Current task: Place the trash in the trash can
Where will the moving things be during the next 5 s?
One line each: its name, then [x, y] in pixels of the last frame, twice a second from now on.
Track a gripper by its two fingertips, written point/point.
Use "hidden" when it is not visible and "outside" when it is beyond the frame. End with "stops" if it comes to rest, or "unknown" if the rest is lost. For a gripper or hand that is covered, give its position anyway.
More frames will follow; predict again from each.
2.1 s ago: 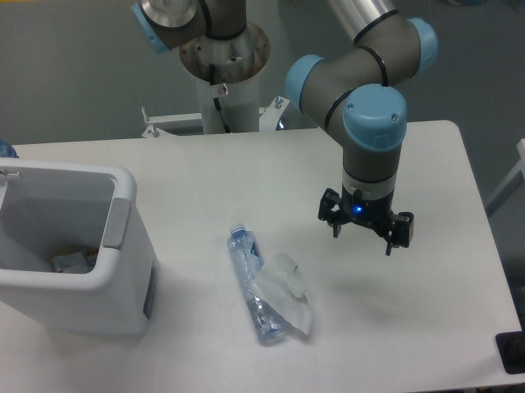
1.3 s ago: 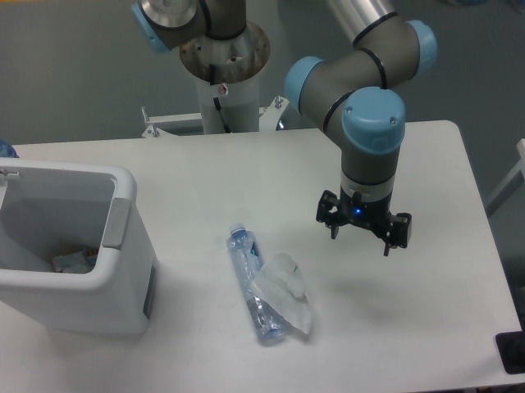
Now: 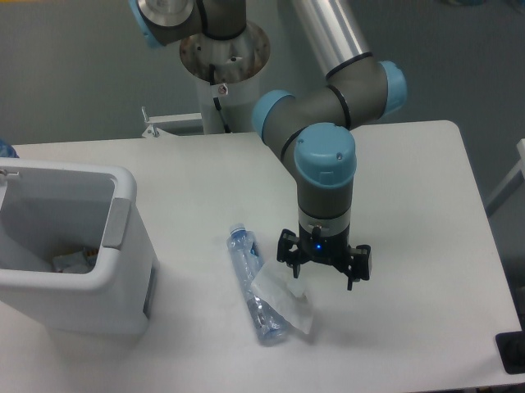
crumpled white wrapper: [285, 292] [285, 292] [285, 292] [285, 292] [284, 295] [268, 291] [269, 295] [272, 305] [250, 299] [196, 284] [129, 263]
clear plastic bottle: [255, 286] [255, 286] [255, 286] [255, 286] [255, 286] [244, 288] stops
gripper: [349, 286]/[300, 275] [344, 292]/[296, 279] [340, 291]/[294, 278] [329, 287]/[285, 273] [303, 275]/[284, 269] [290, 276]/[290, 276] [294, 282]/[294, 282] [300, 296]/[300, 296] [290, 290]/[290, 290] [224, 282]/[224, 282] [174, 261]/[174, 261]

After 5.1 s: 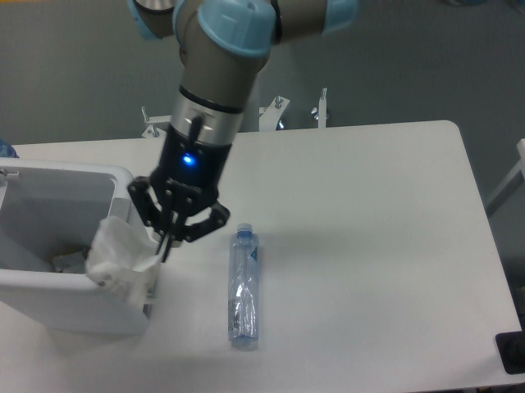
crumpled white wrapper: [121, 260] [65, 241] [56, 247] [76, 264] [80, 258] stops
gripper: [170, 258]/[170, 258] [99, 236]/[98, 235] [109, 236]/[57, 210] [116, 237]/[56, 207] [225, 267]/[163, 248] [295, 305]/[242, 300] [299, 328]/[249, 323] [282, 326]/[234, 320] [271, 330]/[225, 323] [266, 330]/[229, 324] [256, 330]/[238, 327]

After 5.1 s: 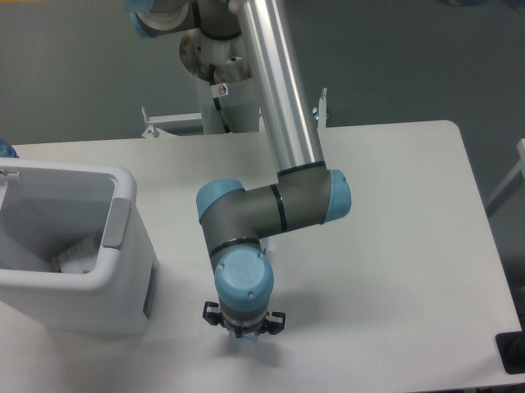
clear plastic bottle: [252, 287] [254, 288] [259, 291] [229, 275] [164, 247] [74, 226] [55, 224] [37, 221] [66, 250] [62, 257] [59, 263]
gripper: [256, 330]/[238, 327] [256, 327]/[237, 325] [267, 330]/[245, 327] [237, 319]/[212, 313] [159, 288]/[131, 275] [64, 254]/[35, 235] outside outside [23, 267]/outside [222, 288]/[152, 263] [367, 270]/[308, 256]

